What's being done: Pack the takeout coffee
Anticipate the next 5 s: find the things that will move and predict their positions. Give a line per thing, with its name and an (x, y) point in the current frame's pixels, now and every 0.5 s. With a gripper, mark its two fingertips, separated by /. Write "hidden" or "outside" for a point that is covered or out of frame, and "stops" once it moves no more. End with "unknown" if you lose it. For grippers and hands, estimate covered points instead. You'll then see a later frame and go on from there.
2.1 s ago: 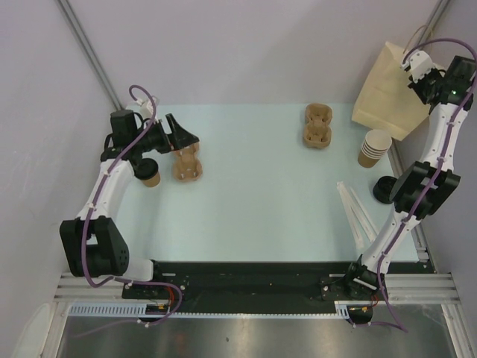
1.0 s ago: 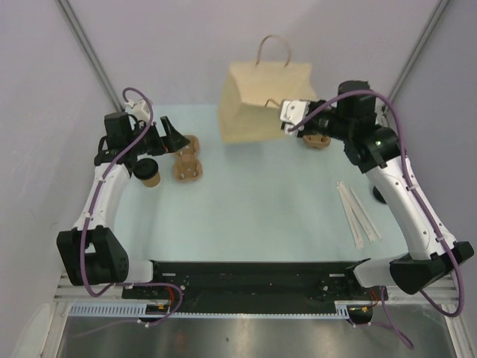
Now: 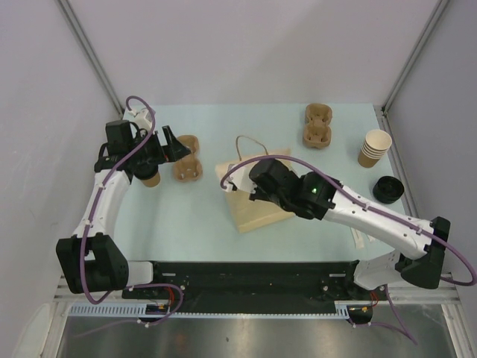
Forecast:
tan paper bag: (257, 190) (281, 157) (273, 170) (250, 183) (250, 183) (250, 183) (250, 183) (277, 185) (291, 184) (295, 183) (295, 183)
brown pulp cup carrier: (187, 158) (187, 158) (187, 158) (187, 158) (187, 158) (187, 158) (187, 158) (187, 158) (187, 158) (186, 159) (189, 170)
robot's left gripper: (171, 154)/(189, 151) (173, 155)/(190, 152) (173, 159)/(191, 157) (173, 160)/(191, 158) (175, 157)/(192, 155) (174, 154)/(190, 152) (172, 148)/(189, 147) (166, 118)/(182, 124) (170, 129)/(181, 136) (174, 140)/(179, 143) (180, 148)/(180, 148)
robot's right gripper: (271, 180)/(271, 180) (273, 167)/(273, 167) (263, 169)/(265, 167) (234, 184)/(256, 162) (255, 125)/(279, 105) (255, 145)/(270, 127) (272, 148)/(272, 148) (282, 146)/(282, 146) (292, 142)/(294, 142) stops

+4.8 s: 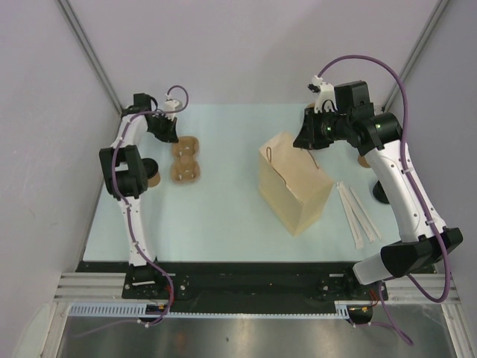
brown pulp cup carrier: (185, 160) (196, 186) (198, 194) (201, 203) (201, 203) (201, 203) (201, 204) (206, 201) (213, 185) (221, 132) (226, 98)
robot's left gripper: (178, 141)/(178, 141) (185, 169)/(185, 169) (183, 176)/(190, 178) (193, 177)/(198, 182) (191, 179)/(195, 183) (191, 179)/(193, 182) (193, 182)/(193, 182) (195, 180)/(195, 180) (198, 159)/(198, 159) (197, 116)/(197, 116) (193, 74)/(193, 74)
robot's right gripper: (295, 144)/(296, 144) (294, 144)/(294, 143) (290, 145)/(299, 144) (289, 150)/(307, 147) (291, 157)/(309, 153) (292, 165)/(310, 160) (292, 169)/(308, 165) (299, 156)/(314, 151) (296, 151)/(318, 143) (310, 151)/(311, 151) (304, 135)/(328, 124)

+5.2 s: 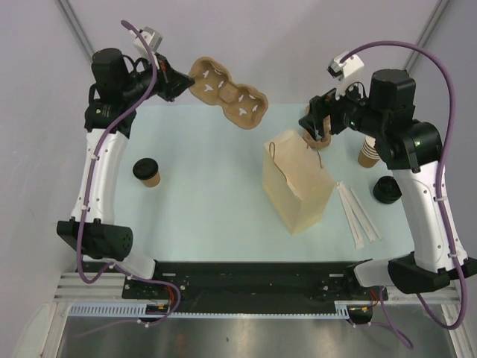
tan paper bag: (297, 182) (297, 182) (297, 182) (295, 181) (290, 179) (288, 180) (269, 175) (251, 171) (242, 173) (246, 179) (240, 185)
brown pulp cup carrier: (228, 93) (212, 100) (204, 106) (202, 105) (198, 101) (200, 95) (203, 99) (206, 104) (211, 106) (225, 117) (236, 146)
robot's left gripper: (194, 79)/(194, 79) (173, 90)/(173, 90) (169, 100)/(169, 100) (166, 99)/(166, 99) (161, 94)/(161, 94) (163, 80)/(163, 80) (172, 91)/(172, 91) (171, 95)/(171, 95) (170, 83)/(170, 83) (193, 93)/(193, 93) (216, 118)/(216, 118)
robot's right gripper: (301, 120)/(325, 104) (286, 114)/(300, 96) (286, 138)/(289, 118) (282, 140)/(282, 137) (274, 137)/(274, 137) (275, 134)/(275, 134) (281, 137)/(281, 137) (274, 138)/(274, 138) (272, 139)/(272, 139) (269, 141)/(269, 141) (262, 145)/(262, 145)

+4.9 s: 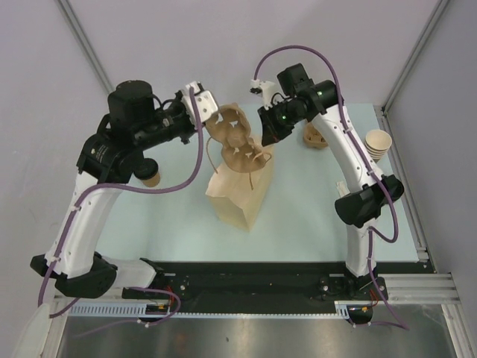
tan paper bag: (241, 183) (236, 189) (235, 190) (234, 192) (233, 193) (233, 192) (230, 192) (229, 198) (225, 203) (227, 201) (227, 206)
brown pulp cup carrier: (236, 139) (238, 173) (236, 191) (235, 193) (235, 196) (235, 195) (233, 193) (231, 198) (228, 202) (230, 200) (229, 205)
robot's left gripper: (213, 112)/(213, 112) (227, 141)/(227, 141) (234, 167)/(234, 167) (236, 175)/(236, 175) (237, 180)/(237, 180) (238, 181)/(238, 181) (239, 176)/(239, 182) (242, 161)/(244, 180) (241, 153)/(247, 175) (237, 160)/(242, 184) (238, 167)/(243, 183)
robot's right gripper: (263, 144)/(263, 144) (254, 150)/(254, 150) (253, 151)/(253, 151) (252, 153)/(252, 153) (254, 153)/(254, 153) (256, 153)/(256, 153) (257, 153)/(257, 153) (257, 153)/(257, 153) (258, 153)/(258, 153) (258, 154)/(258, 154) (258, 159)/(258, 159)

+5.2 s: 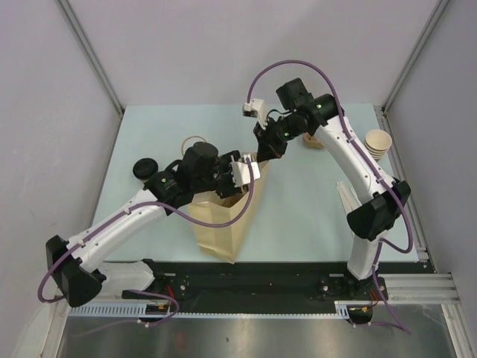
tan paper bag: (227, 208) (232, 203) (235, 203) (238, 202) (241, 206) (242, 212) (242, 217) (243, 219) (243, 220) (244, 218) (244, 214)
brown pulp cup carrier: (229, 207) (232, 204) (236, 205) (239, 205) (241, 209) (242, 214) (243, 218) (244, 220) (244, 221) (245, 220) (246, 217)
robot's left gripper: (238, 165)/(243, 184) (235, 166)/(242, 193) (244, 172)/(242, 200) (241, 178)/(239, 202) (242, 182)/(240, 204) (243, 189)/(239, 204) (244, 186)/(237, 207) (243, 195)/(236, 209) (242, 198)/(239, 205) (240, 192)/(240, 192) (238, 174)/(238, 174)
robot's right gripper: (258, 160)/(258, 160) (258, 161)/(258, 161) (258, 162)/(258, 162) (261, 160)/(261, 160) (270, 157)/(273, 150) (269, 160)/(272, 155) (269, 164)/(271, 160) (268, 165)/(269, 162) (280, 167)/(284, 155) (283, 172)/(289, 161) (287, 164)/(294, 154)

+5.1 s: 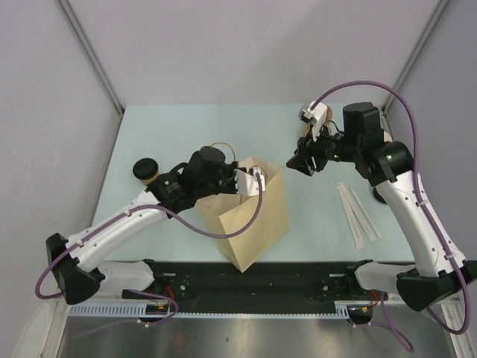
tan paper bag: (244, 213) (253, 204) (254, 207) (255, 208) (257, 210) (260, 213) (256, 208) (249, 196) (253, 186) (258, 188) (259, 204)
brown pulp cup carrier: (246, 216) (254, 208) (254, 210) (255, 211) (257, 213) (260, 216) (255, 212) (247, 204) (255, 193) (259, 196) (265, 213)
robot's left gripper: (238, 172)/(238, 172) (241, 167)/(241, 167) (247, 174)/(247, 174) (248, 181)/(248, 181) (247, 178)/(246, 192) (243, 161)/(247, 188) (243, 141)/(254, 162) (239, 158)/(239, 158) (229, 157)/(229, 157) (229, 155)/(229, 155) (220, 203)/(220, 203)
robot's right gripper: (287, 163)/(294, 153) (285, 165)/(291, 154) (280, 189)/(283, 175) (276, 177)/(276, 177) (277, 180)/(277, 180) (287, 190)/(287, 190) (288, 191)/(288, 191) (288, 181)/(288, 181) (290, 165)/(290, 165) (296, 161)/(296, 161) (294, 207)/(294, 207)

